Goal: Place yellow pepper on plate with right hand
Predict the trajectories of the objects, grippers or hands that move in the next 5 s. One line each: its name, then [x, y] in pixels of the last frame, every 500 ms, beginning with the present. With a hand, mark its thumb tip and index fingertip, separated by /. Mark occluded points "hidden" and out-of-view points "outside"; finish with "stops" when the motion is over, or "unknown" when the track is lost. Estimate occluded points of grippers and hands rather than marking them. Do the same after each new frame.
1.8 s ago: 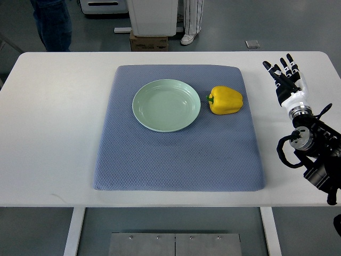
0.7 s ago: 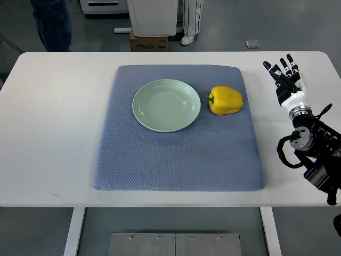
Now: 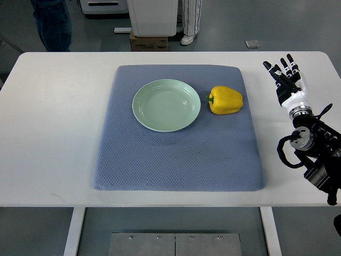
right robot hand: [264, 62]/[288, 54] [265, 62]/[290, 54] [268, 61]/[293, 53] [276, 58]/[302, 51] [289, 57]/[316, 50] [288, 64]/[317, 51] [282, 57]/[312, 34] [265, 63]/[286, 29] [241, 81]/[248, 37] [227, 96]/[221, 52] [225, 105]/[213, 61]

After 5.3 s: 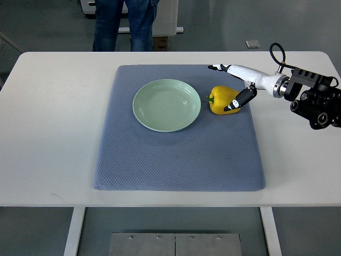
yellow bell pepper: [225, 100] [225, 100] [225, 100] [226, 101] [226, 102] [226, 102] [223, 98] [205, 91] [188, 84] [189, 78] [188, 77]
right robot hand: [224, 110]/[209, 67] [223, 115]/[206, 73] [221, 119]/[204, 79] [219, 120]/[203, 85] [218, 117]/[205, 93] [216, 116]/[206, 97] [213, 112]/[203, 93] [195, 105]/[184, 87] [178, 99]/[166, 80] [178, 93]/[168, 74] [177, 92]/[167, 73]

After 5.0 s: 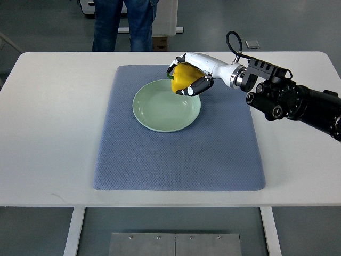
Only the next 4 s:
yellow bell pepper: [188, 77] [184, 77] [186, 85] [181, 92] [175, 97] [171, 98] stops
right robot hand: [177, 92]/[167, 73] [173, 91]/[164, 71] [174, 99]/[166, 80] [175, 102]/[165, 80] [176, 103]/[165, 77] [180, 95]/[172, 67] [195, 60]/[202, 33] [233, 50]/[249, 31] [263, 52]/[281, 41]

